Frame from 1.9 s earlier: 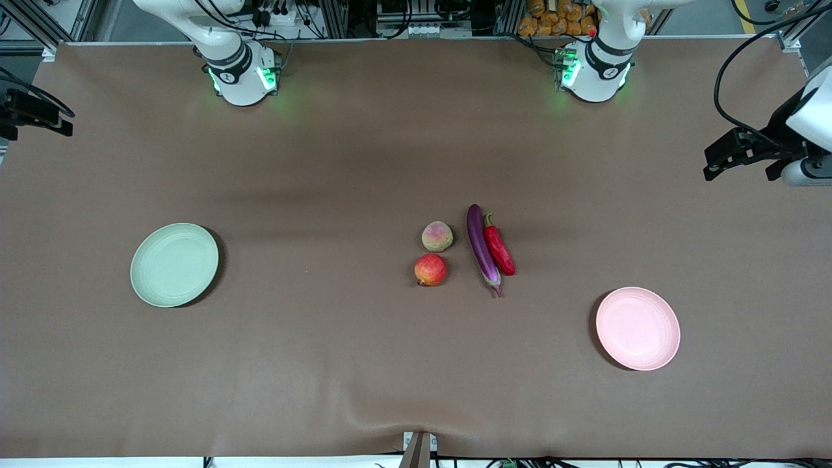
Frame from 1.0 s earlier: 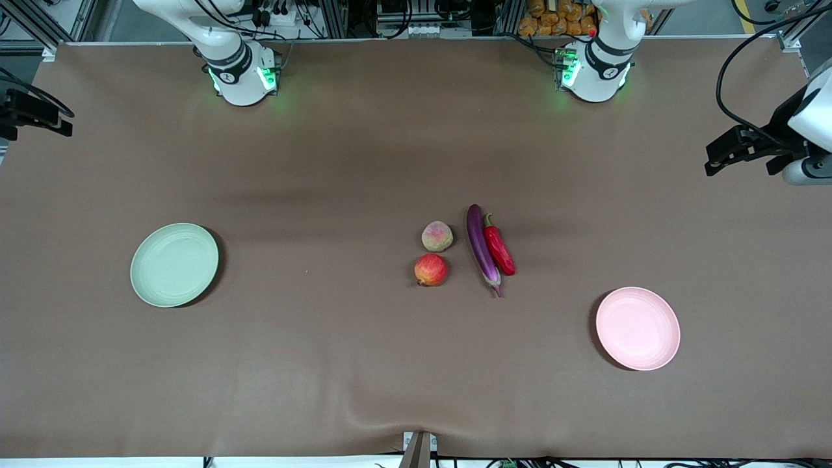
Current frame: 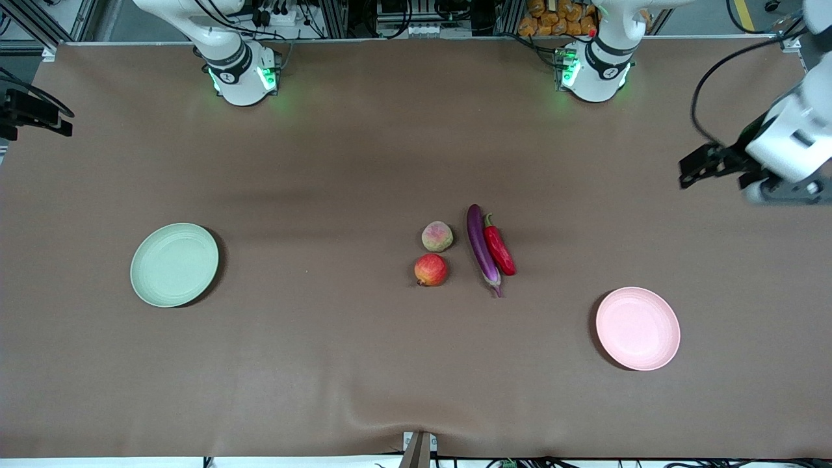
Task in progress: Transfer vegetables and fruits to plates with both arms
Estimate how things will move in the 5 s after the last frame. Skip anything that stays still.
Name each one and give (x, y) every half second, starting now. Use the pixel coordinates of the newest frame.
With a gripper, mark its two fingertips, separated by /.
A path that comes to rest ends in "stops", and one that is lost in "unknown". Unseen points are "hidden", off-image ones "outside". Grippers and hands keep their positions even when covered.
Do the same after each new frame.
red chili pepper: (499, 247) (499, 247) (499, 247) (499, 247) (499, 247) (504, 248) (604, 279) (655, 316) (641, 330) stops
robot's left gripper: (683, 185)/(737, 185) (577, 261)/(621, 254) (518, 268)/(553, 254) (508, 263)/(537, 247) (497, 267)/(522, 250) (508, 268)/(517, 262) (604, 300)/(614, 296) (663, 339)/(672, 333) (668, 356)/(685, 344) (572, 329)/(601, 309) (501, 289)/(528, 271)
robot's right gripper: (19, 135)/(70, 131) (20, 135)/(70, 131) (21, 136)/(72, 132) (27, 143)/(76, 139) (44, 159)/(91, 156) (92, 201)/(135, 196) (191, 220)/(229, 229) (323, 244)/(356, 263) (397, 258)/(423, 278) (417, 264)/(441, 284) (419, 265)/(441, 280)

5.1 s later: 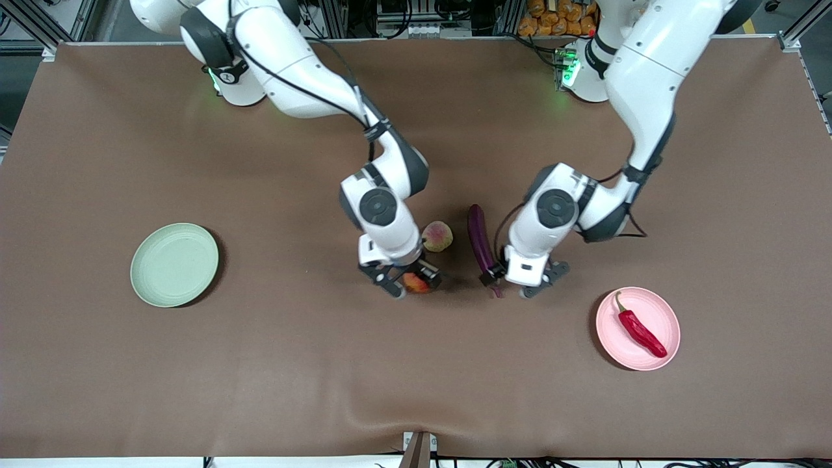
purple eggplant: (482, 248) (482, 248) (492, 252) (589, 308) (645, 327) (653, 335) (639, 338) (626, 346) stops
red pomegranate: (417, 277) (330, 283) (221, 271) (165, 260) (176, 247) stops
pink-green peach: (437, 237) (437, 237) (437, 237) (437, 237) (437, 237) (437, 237) (437, 237) (437, 237) (437, 237) (422, 246) (360, 259)
robot's left gripper: (488, 281)/(514, 263) (465, 259)/(491, 242) (477, 256)/(489, 248) (582, 319)/(593, 310) (654, 341)/(664, 332) (644, 344)/(653, 335) (620, 345)/(629, 336) (621, 353)/(639, 338) (630, 348)/(659, 326) (658, 312)/(696, 291) (673, 275)/(713, 253)
robot's right gripper: (409, 269)/(431, 285) (317, 277)/(343, 293) (205, 267)/(236, 273) (149, 259)/(178, 259) (149, 249)/(182, 249) (180, 242)/(210, 246) (279, 239)/(308, 256) (390, 244)/(412, 268) (421, 227)/(441, 252) (429, 236)/(444, 253) (341, 252)/(363, 269)

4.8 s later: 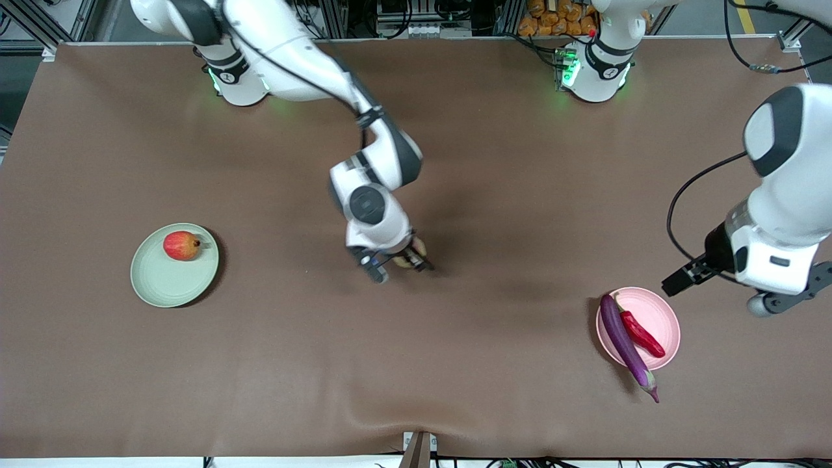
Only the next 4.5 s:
pink-green peach: (410, 254) (305, 265) (200, 276) (162, 282) (166, 283) stops
robot's left gripper: (668, 291)/(707, 269) (684, 248)/(730, 231) (706, 195)/(761, 187) (703, 164)/(757, 158) (703, 162)/(757, 156) (705, 163)/(760, 157) (707, 163)/(761, 157) (707, 163)/(761, 157) (710, 163)/(764, 156) (715, 162)/(770, 155)
robot's right gripper: (397, 245)/(415, 264) (267, 263)/(293, 276) (165, 280)/(192, 286) (143, 279)/(168, 283) (149, 278)/(181, 283) (133, 264)/(171, 264) (78, 219)/(125, 213) (26, 171)/(85, 159) (40, 155)/(94, 142) (55, 154)/(109, 140)

